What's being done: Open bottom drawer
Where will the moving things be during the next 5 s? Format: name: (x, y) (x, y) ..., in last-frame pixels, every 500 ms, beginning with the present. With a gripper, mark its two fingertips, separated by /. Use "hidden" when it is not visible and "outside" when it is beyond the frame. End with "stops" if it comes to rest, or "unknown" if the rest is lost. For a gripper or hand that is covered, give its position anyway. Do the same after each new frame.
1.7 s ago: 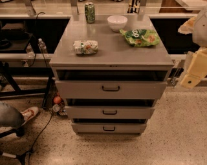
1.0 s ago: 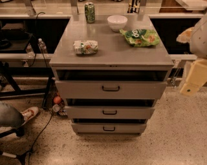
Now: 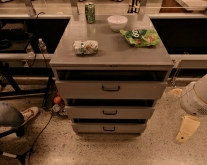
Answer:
robot gripper: (169, 93)/(178, 143) (167, 94)/(177, 144) (159, 101)/(169, 147) (148, 111)/(159, 151) (140, 122)/(150, 157) (137, 123)/(148, 157) (133, 125)/(145, 157) (130, 127)/(142, 157) (130, 127)/(140, 156) (131, 125)/(141, 154) (133, 124)/(142, 152)

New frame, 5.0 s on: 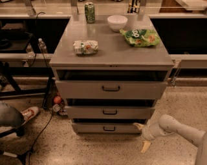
grey drawer with black handle: (109, 126) (109, 126) (109, 126) (109, 126) (109, 126) (109, 126) (109, 126) (109, 126) (109, 129) (109, 130) (109, 130)
robot gripper: (133, 124)/(142, 152) (132, 123)/(141, 151) (131, 123)/(139, 149) (130, 122)/(137, 147) (128, 121)/(135, 146) (127, 120)/(132, 144) (126, 119)/(128, 142) (127, 122)/(129, 139) (132, 127)/(133, 135) (132, 129)/(133, 136) (133, 131)/(134, 138)

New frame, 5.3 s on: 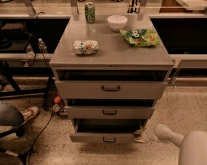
robot gripper: (135, 133)/(135, 140) (135, 135)/(135, 141) (136, 136)/(136, 143) (136, 138)/(136, 145) (137, 139)/(137, 146) (137, 139)/(137, 148) (137, 137)/(138, 155) (137, 135)/(138, 158) (136, 133)/(139, 160) (136, 135)/(138, 159) (136, 138)/(136, 154)

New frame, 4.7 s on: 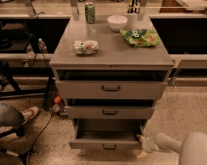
grey drawer with black handle: (109, 134) (109, 136) (109, 136) (109, 136) (109, 137) (109, 138) (109, 139) (109, 139) (109, 140) stops
robot gripper: (136, 135)/(137, 157) (136, 140)/(136, 152) (136, 141)/(136, 151) (136, 142)/(136, 151) (136, 143)/(137, 152) (137, 145)/(137, 154) (137, 146)/(138, 156) (138, 147)/(138, 156) (138, 148)/(138, 158) (138, 149)/(139, 159) (139, 150)/(139, 160)

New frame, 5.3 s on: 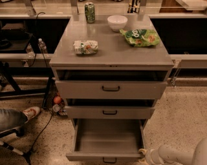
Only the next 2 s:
robot gripper: (139, 150)/(139, 160) (140, 153)/(140, 163) (141, 152)/(141, 164) (141, 150)/(143, 164) (142, 148)/(145, 164)

